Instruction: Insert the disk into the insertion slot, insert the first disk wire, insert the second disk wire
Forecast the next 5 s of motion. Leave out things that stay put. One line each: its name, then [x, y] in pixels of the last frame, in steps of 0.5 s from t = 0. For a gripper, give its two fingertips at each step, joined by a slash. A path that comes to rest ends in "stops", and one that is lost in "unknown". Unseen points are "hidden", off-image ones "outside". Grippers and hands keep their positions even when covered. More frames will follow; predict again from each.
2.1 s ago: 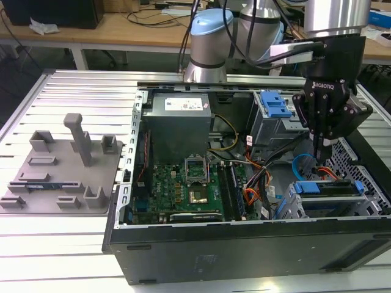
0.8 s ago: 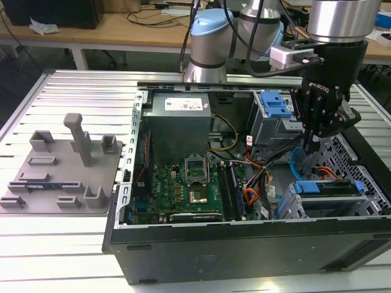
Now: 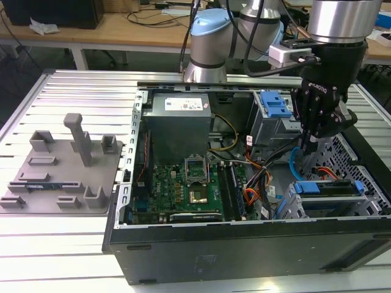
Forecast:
gripper: [306, 149]/[308, 151] [306, 149]/[308, 150] [302, 146]/[304, 148] [300, 145]/[301, 148] [302, 147]/[304, 149] [301, 148]/[303, 150] [301, 147]/[303, 149] [305, 145]/[307, 147] [313, 143]/[315, 145] [320, 153]/[323, 156] [319, 151]/[321, 154]

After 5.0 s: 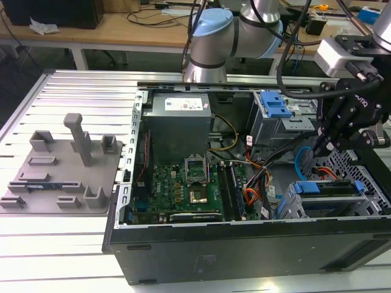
blue SATA cable: [301, 161] [302, 161] [303, 162] [304, 163] [305, 164] [306, 164] [307, 165] [308, 166] stops
gripper: [319, 151]/[321, 154] [320, 151]/[321, 154] [320, 152]/[321, 155] [323, 154]/[324, 157] [319, 154]/[321, 157] [322, 155]/[323, 158] [323, 156]/[324, 159] [329, 162]/[331, 165] [333, 165]/[334, 168] [334, 166]/[336, 170] [335, 167]/[336, 171]

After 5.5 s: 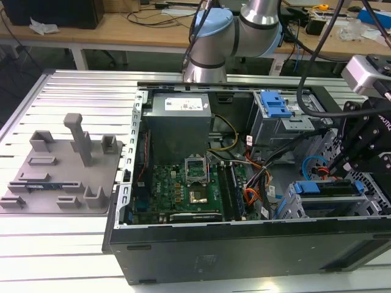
gripper: [336, 170]/[337, 173] [336, 171]/[337, 175] [335, 172]/[337, 175] [336, 172]/[337, 175] [336, 174]/[338, 177] [336, 175]/[338, 178] [336, 175]/[337, 179] [335, 176]/[337, 179] stops

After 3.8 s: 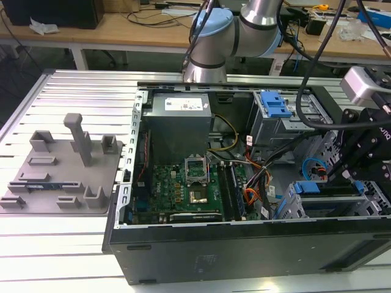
gripper: [335, 177]/[336, 180] [335, 177]/[336, 180] [335, 178]/[337, 181] [336, 179]/[337, 183] [328, 175]/[333, 184] [335, 165]/[340, 175] [347, 157]/[347, 157] stops

